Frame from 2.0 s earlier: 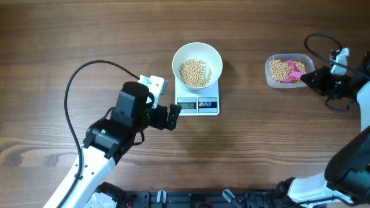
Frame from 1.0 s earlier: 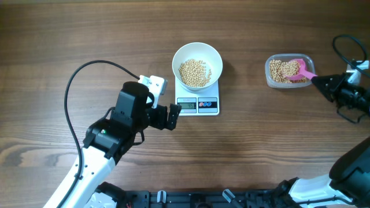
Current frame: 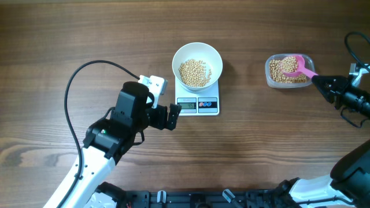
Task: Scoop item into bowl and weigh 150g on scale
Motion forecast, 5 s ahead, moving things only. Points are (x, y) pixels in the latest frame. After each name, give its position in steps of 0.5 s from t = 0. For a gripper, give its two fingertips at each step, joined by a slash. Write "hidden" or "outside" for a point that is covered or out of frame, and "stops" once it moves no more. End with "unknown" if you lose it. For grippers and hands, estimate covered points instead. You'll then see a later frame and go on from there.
pink measuring scoop: (297, 67) (292, 58) (246, 58) (221, 52) (205, 55) (206, 53) (209, 64) (205, 58) (201, 52) (222, 43) (260, 32)
robot's right gripper: (313, 78)/(313, 78) (311, 73)/(311, 73) (267, 68)/(266, 68) (233, 52)/(233, 52) (223, 60)/(223, 60) (223, 58)/(223, 58) (222, 64)/(222, 64) (217, 62)/(217, 61) (212, 57)/(212, 57) (209, 54)/(209, 54) (257, 23)/(257, 23)

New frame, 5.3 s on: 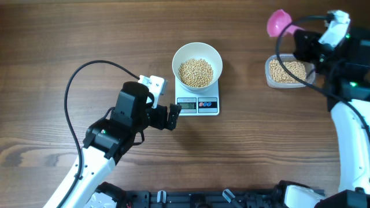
pink measuring scoop: (283, 25) (302, 52) (304, 69) (293, 68) (285, 69) (285, 70) (289, 72) stops
robot's right gripper: (296, 33)/(297, 33) (310, 57)/(311, 57) (310, 68)/(310, 68) (298, 70)/(298, 70) (284, 71)/(284, 71) (290, 70)/(290, 70) (297, 77)/(297, 77) (299, 79)/(299, 79) (300, 82)/(300, 82) (297, 82)/(297, 82) (301, 81)/(301, 81)

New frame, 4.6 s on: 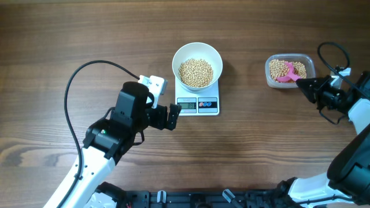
pink measuring scoop: (288, 73) (290, 71) (293, 70) (294, 68) (289, 65) (267, 60) (226, 52) (204, 49) (201, 52) (202, 60) (204, 65)
robot's right gripper: (298, 81)/(298, 82) (301, 80)/(301, 80) (311, 80)/(311, 81) (308, 81)/(308, 81) (308, 79)/(308, 79) (287, 75)/(287, 75) (246, 59)/(246, 59) (222, 57)/(222, 57) (219, 59)/(219, 59) (224, 59)/(224, 59) (217, 61)/(218, 61)

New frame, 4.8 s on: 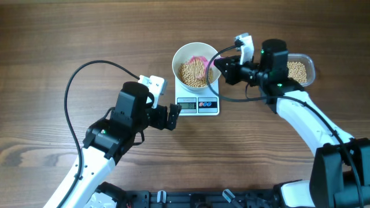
pink measuring scoop: (202, 65) (206, 64) (205, 61) (203, 58) (201, 56) (199, 56) (209, 38) (251, 50) (301, 70) (290, 73) (288, 75)
robot's right gripper: (216, 62)/(216, 62) (217, 60)/(217, 60) (211, 58)/(212, 58) (213, 55)/(213, 55) (205, 57)/(205, 57) (205, 57)/(205, 57) (212, 39)/(213, 39) (285, 51)/(285, 51) (315, 69)/(315, 69) (304, 72)/(304, 72) (292, 78)/(298, 86)

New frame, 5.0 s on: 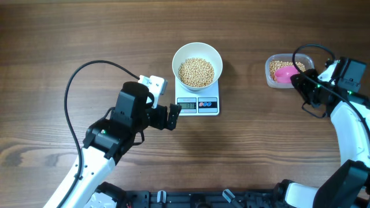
robot's right gripper: (292, 78)/(298, 86) (286, 93)/(299, 108) (309, 91)/(321, 110) (312, 91)/(315, 104) (312, 89)/(313, 102) (309, 89)/(309, 99) (306, 90)/(304, 99) (306, 91)/(305, 96) (305, 93)/(305, 94) stops

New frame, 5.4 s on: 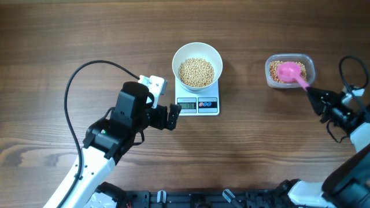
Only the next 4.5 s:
pink measuring scoop: (293, 75) (300, 69) (315, 63) (311, 57) (304, 69) (302, 70) (301, 73) (296, 72) stops
robot's right gripper: (308, 89)/(308, 89) (318, 83)/(318, 83) (329, 74)/(329, 74) (325, 59)/(325, 59) (314, 69)/(314, 69) (312, 64)/(312, 64) (306, 69)/(306, 69) (303, 68)/(303, 68) (305, 67)/(306, 67) (294, 74)/(294, 74)

